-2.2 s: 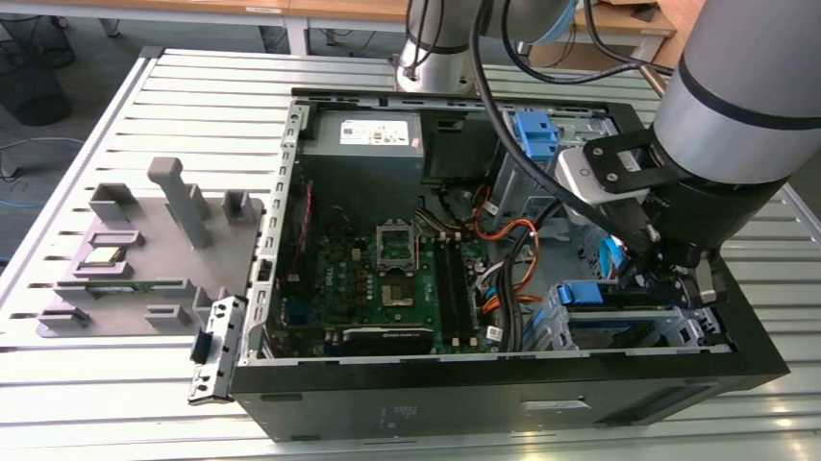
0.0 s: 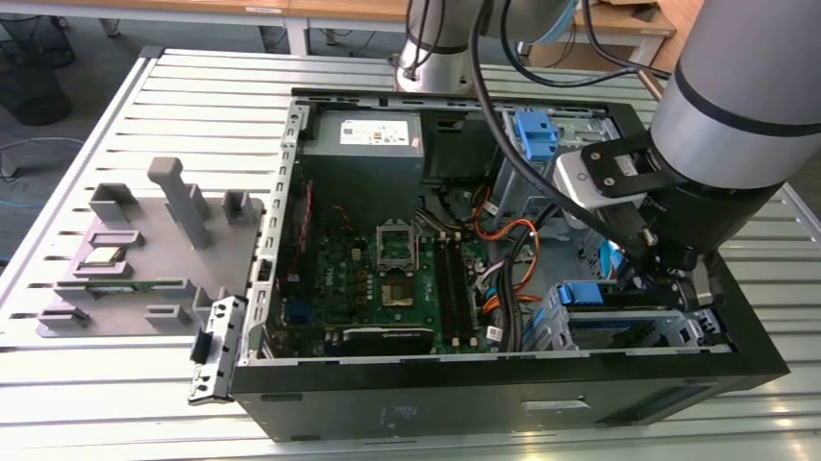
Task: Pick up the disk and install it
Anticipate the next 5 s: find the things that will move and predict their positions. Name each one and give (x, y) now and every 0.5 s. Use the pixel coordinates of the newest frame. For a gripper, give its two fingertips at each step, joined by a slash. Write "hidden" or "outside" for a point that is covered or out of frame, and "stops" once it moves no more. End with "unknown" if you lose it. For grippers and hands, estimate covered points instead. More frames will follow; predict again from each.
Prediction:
gripper: (632, 278)/(635, 284) (632, 278)/(635, 284) (632, 279)/(634, 285) (631, 279)/(634, 285) (630, 276)/(636, 289) (631, 274)/(638, 287) (636, 269)/(642, 282) (642, 261)/(649, 275) (649, 253)/(656, 267) stops

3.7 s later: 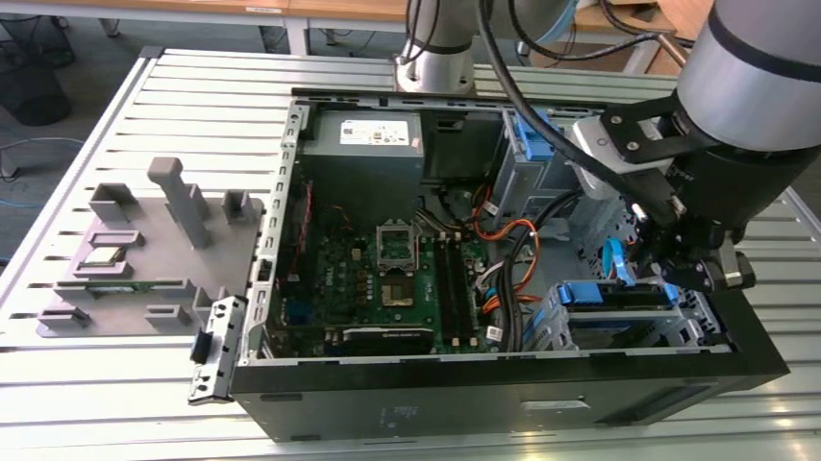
gripper: (645, 258)/(652, 271) (650, 252)/(658, 265) (650, 251)/(657, 265) (643, 253)/(650, 266) (625, 255)/(632, 269) (609, 257)/(615, 270) (603, 257)/(609, 271) (603, 257)/(609, 271) (608, 257)/(614, 271) (615, 257)/(621, 270) (620, 257)/(626, 270)

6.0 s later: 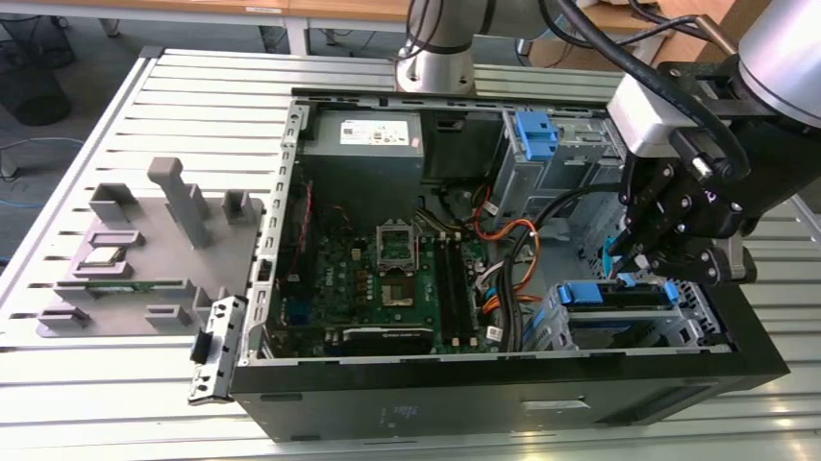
gripper: (622, 253)/(628, 267) (625, 250)/(631, 264) (625, 250)/(631, 264) (627, 250)/(633, 264) (634, 250)/(641, 263) (647, 249)/(653, 263) (657, 249)/(664, 263) (660, 249)/(667, 263) (660, 249)/(667, 263) stops

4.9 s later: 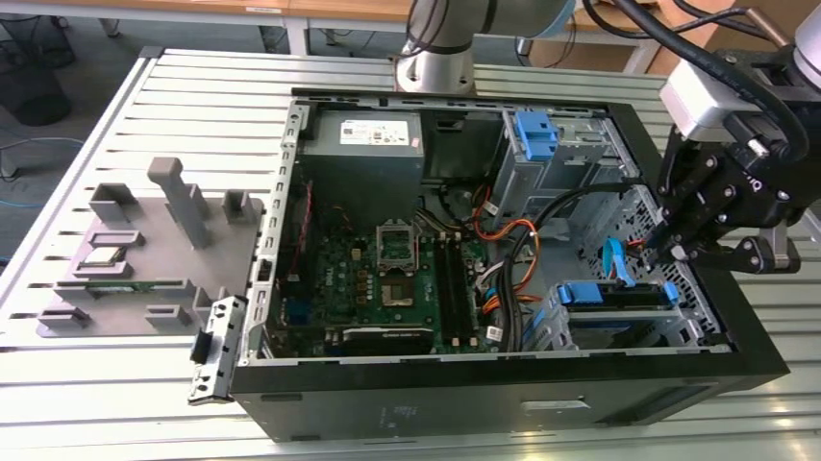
gripper: (657, 245)/(664, 258) (655, 240)/(661, 253) (654, 236)/(660, 249) (656, 232)/(662, 245) (660, 229)/(666, 242) (665, 228)/(671, 240) (669, 226)/(675, 239) (674, 228)/(680, 240) (678, 228)/(685, 240) stops

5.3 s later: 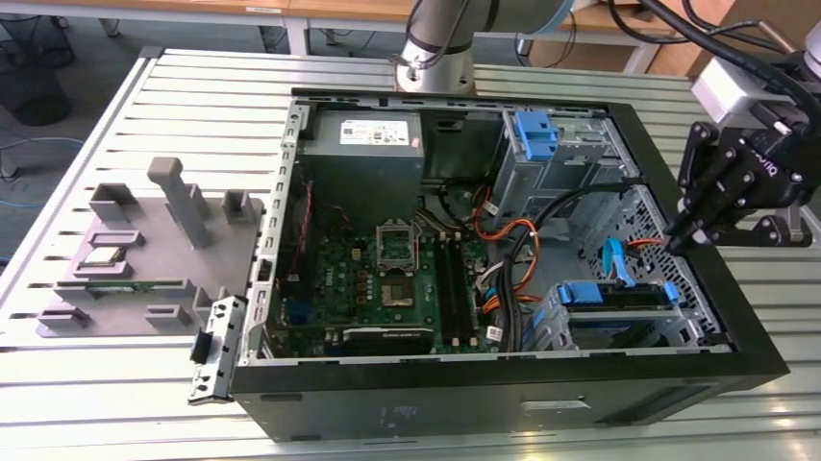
black power connector with orange wires: (657, 243) (656, 245) (655, 246) (655, 246) (651, 246) (647, 246) (643, 246) stops
gripper: (680, 233)/(686, 245) (679, 236)/(686, 248) (679, 239)/(686, 250) (679, 239)/(686, 250) (676, 239)/(683, 250) (669, 239)/(675, 250) (663, 239)/(670, 251) stops

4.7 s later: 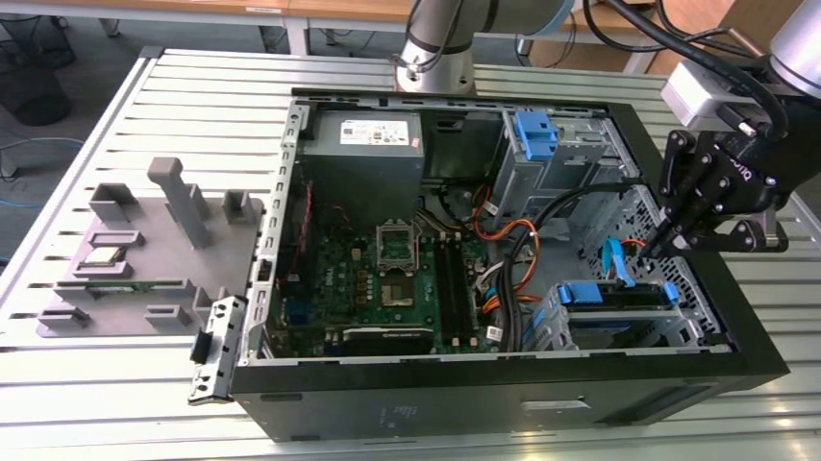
black power connector with orange wires: (640, 247) (640, 247) (641, 249) (642, 252) (644, 256) (645, 259) stops
gripper: (663, 245)/(667, 251) (663, 245)/(667, 251) (663, 245)/(667, 251) (666, 250)/(670, 256) (669, 259)/(672, 265) (672, 261)/(675, 268) (673, 264)/(676, 270) stops

